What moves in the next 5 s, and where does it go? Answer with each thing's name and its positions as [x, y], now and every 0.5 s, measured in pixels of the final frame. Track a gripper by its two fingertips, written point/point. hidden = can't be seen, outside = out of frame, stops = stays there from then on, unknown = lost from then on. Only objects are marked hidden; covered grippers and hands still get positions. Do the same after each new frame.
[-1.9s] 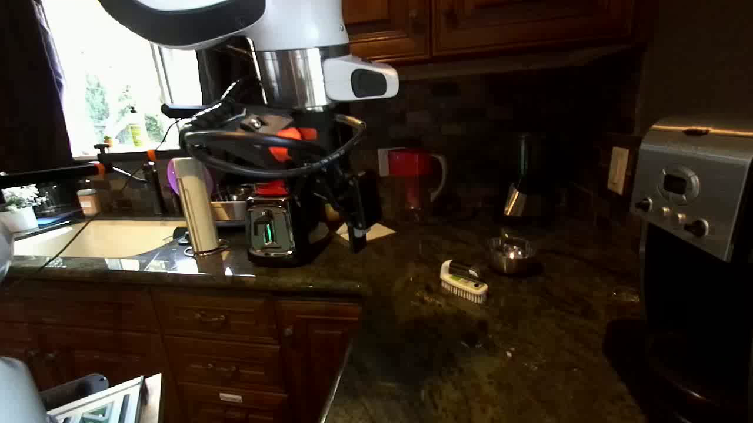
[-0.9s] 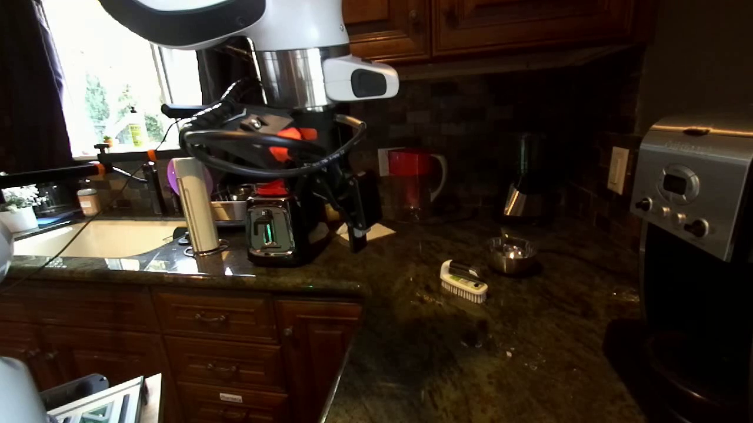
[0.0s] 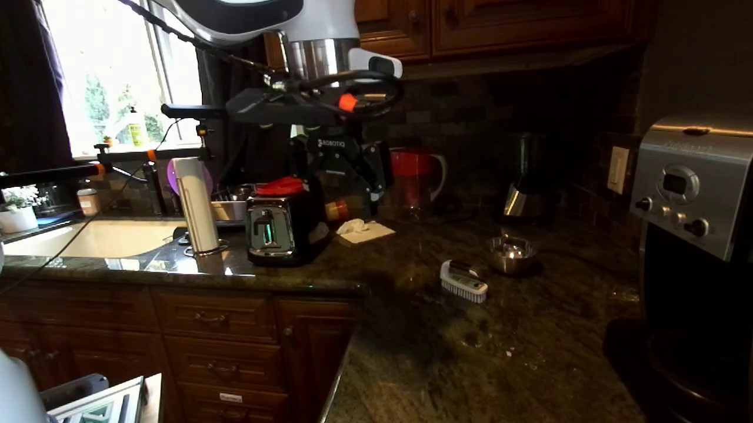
small metal bowl: [511, 255] [511, 255] [511, 255] [511, 255] [511, 255] [511, 255] [510, 254] [510, 254] [513, 250] [462, 232] [424, 228]
gripper: [372, 216]/[321, 207] [424, 187]/[374, 197] [446, 191]/[397, 202] [452, 189]/[410, 202] [464, 202]/[431, 217] [470, 214]/[436, 227] [496, 230]/[464, 242] [498, 247]/[480, 254] [492, 254]/[490, 255] [447, 237]/[446, 237] [393, 227]/[392, 227]

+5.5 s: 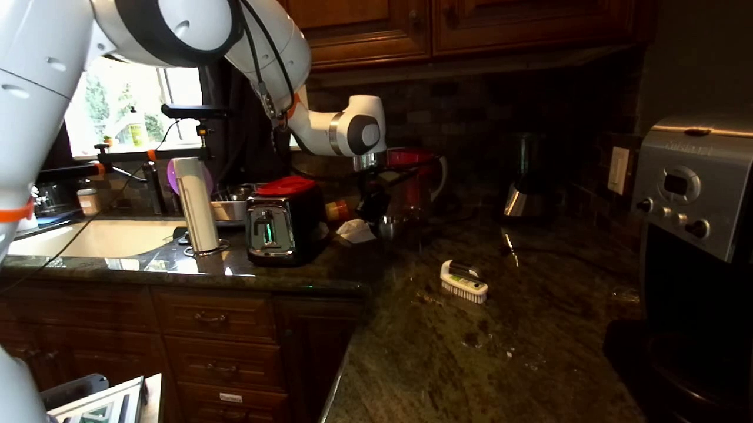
white scrub brush: [464, 283] [464, 283] [464, 283] [464, 283] [464, 283] [464, 283] [465, 283] [468, 282] [469, 284] [467, 287] [440, 321]
gripper: [377, 231]/[377, 232] [384, 225]/[376, 231] [430, 213]/[406, 224] [454, 224]/[426, 236] [479, 236]/[455, 254] [481, 244]/[457, 263] [472, 262]/[451, 279] [478, 266]/[470, 273] [478, 268]/[473, 272] [478, 271]/[474, 276] [451, 305]/[443, 311]

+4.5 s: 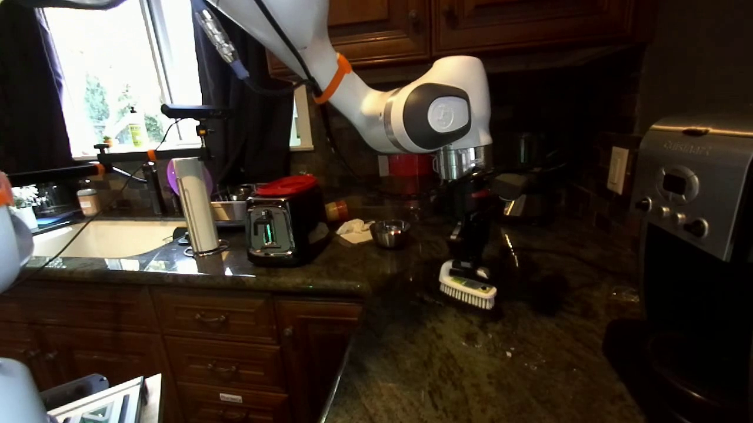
white scrub brush: [467, 287] [440, 322] [446, 334] [451, 323] [456, 315] [457, 323] [459, 330] [461, 331] [474, 326] [488, 317] [505, 309]
gripper: [477, 273]/[472, 278] [451, 307]/[442, 313] [455, 316]/[446, 323] [460, 325]/[452, 330] [470, 301]/[462, 304] [473, 313]/[465, 316] [474, 317]/[466, 319] [475, 319]/[467, 321] [487, 314]/[480, 317] [501, 309]/[494, 311] [518, 298]/[510, 300]

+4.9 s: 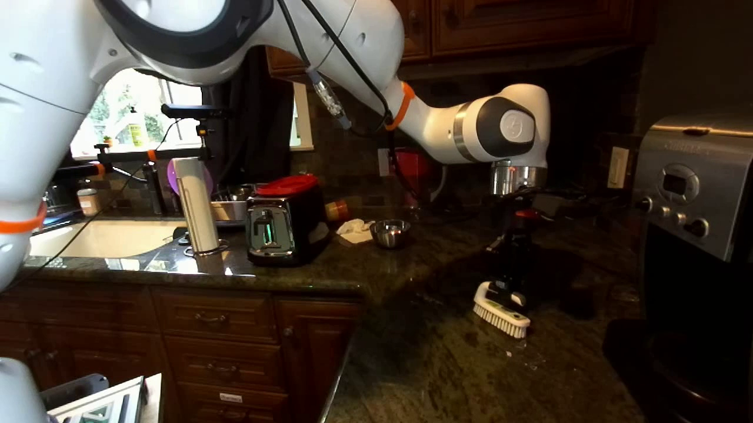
white scrub brush: [501, 310] [528, 298] [554, 294] [541, 277] [520, 273] [496, 315] [480, 352] [518, 352] [522, 351] [527, 350] [529, 346]
gripper: [515, 300]/[507, 302] [540, 289]/[532, 291] [566, 284]/[556, 286] [567, 261]/[558, 264] [532, 258]/[525, 261] [510, 301]/[503, 306] [488, 336]/[481, 343] [530, 333]/[527, 341] [531, 336]/[531, 342] [542, 342]/[546, 348] [537, 329]/[540, 334]

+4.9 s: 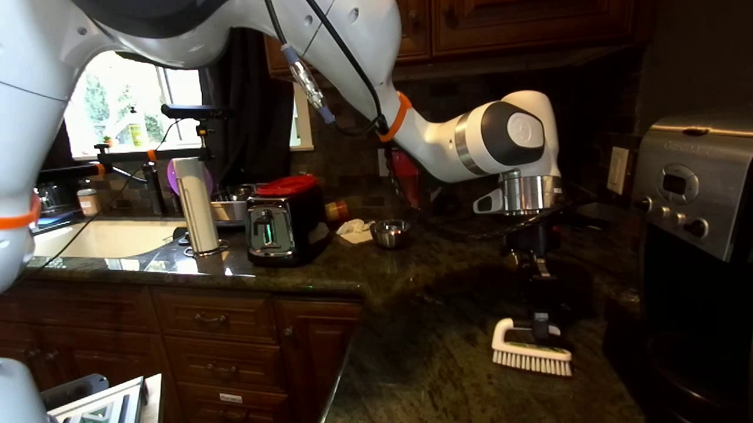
white scrub brush: [531, 349] [515, 323] [513, 304] [525, 298] [537, 293] [555, 290] [573, 291] [593, 291] [595, 291] [604, 288] [610, 279]
gripper: [540, 332]/[544, 336] [516, 307]/[517, 311] [525, 293]/[522, 296] [535, 289]/[530, 292] [550, 283]/[543, 286] [566, 281]/[557, 283] [585, 281]/[575, 284] [605, 280]/[595, 283] [607, 279]/[596, 282] [615, 275]/[604, 279] [620, 266]/[609, 271]

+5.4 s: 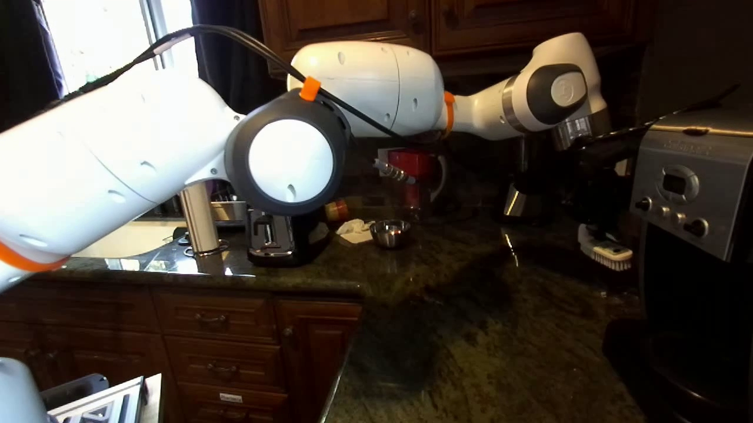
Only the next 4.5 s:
white scrub brush: [605, 248] [575, 264] [526, 267] [531, 271] [532, 272] [541, 276] [508, 287] [502, 298] [496, 310] [491, 320]
gripper: [615, 234]/[605, 239] [590, 254]/[581, 257] [541, 258]/[535, 260] [546, 262]/[540, 265] [546, 262]/[540, 265] [556, 263]/[551, 268] [520, 274]/[516, 279] [489, 308]/[483, 315] [487, 311]/[484, 319] [501, 300]/[504, 306]

